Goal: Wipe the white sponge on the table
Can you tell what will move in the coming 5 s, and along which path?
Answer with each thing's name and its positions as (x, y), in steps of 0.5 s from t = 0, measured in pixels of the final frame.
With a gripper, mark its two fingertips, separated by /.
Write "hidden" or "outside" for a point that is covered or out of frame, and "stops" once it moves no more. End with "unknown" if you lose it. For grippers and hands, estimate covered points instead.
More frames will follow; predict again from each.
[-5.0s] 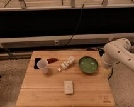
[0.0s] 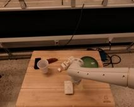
robot's right gripper: (80, 90)/(70, 80) (78, 89)/(70, 81) (76, 87)/(70, 83) (74, 84)/(73, 83) (73, 84)/(71, 83) (73, 83)/(72, 82) (73, 83)/(71, 82) (74, 84)/(71, 82) (74, 84)/(72, 83) (75, 85)/(72, 83) (75, 86)/(72, 85)

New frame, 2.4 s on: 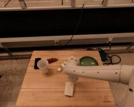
robot's right gripper: (73, 84)/(71, 83) (73, 83)/(72, 82) (73, 84)/(72, 82) (74, 84)/(72, 83) (75, 85)/(72, 83) (75, 86)/(73, 84) (76, 86)/(74, 85) (76, 86)/(75, 85) (76, 86)/(74, 86) (74, 86)/(73, 86) (76, 86)/(70, 85)

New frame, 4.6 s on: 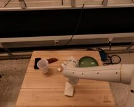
white sponge: (69, 89) (69, 89) (69, 89) (69, 89) (69, 89) (70, 88) (73, 87) (77, 84) (80, 79) (80, 76) (74, 77)
robot's right gripper: (74, 86)/(73, 86) (76, 86)/(68, 85) (77, 88)/(62, 86) (75, 89)/(60, 88) (74, 89)/(63, 89) (70, 89)/(67, 88) (72, 86)/(72, 86) (76, 83)/(75, 83) (80, 79)/(79, 79) (79, 76)/(79, 76) (74, 77)/(73, 77)

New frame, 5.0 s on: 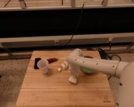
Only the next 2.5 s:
white sponge: (74, 77) (73, 78) (74, 78) (73, 78) (72, 79) (70, 80)
robot's right gripper: (74, 77)/(73, 77) (73, 78)/(72, 77) (74, 78)/(73, 78) (73, 78)/(72, 78) (72, 79)/(71, 78) (71, 80)/(70, 79)

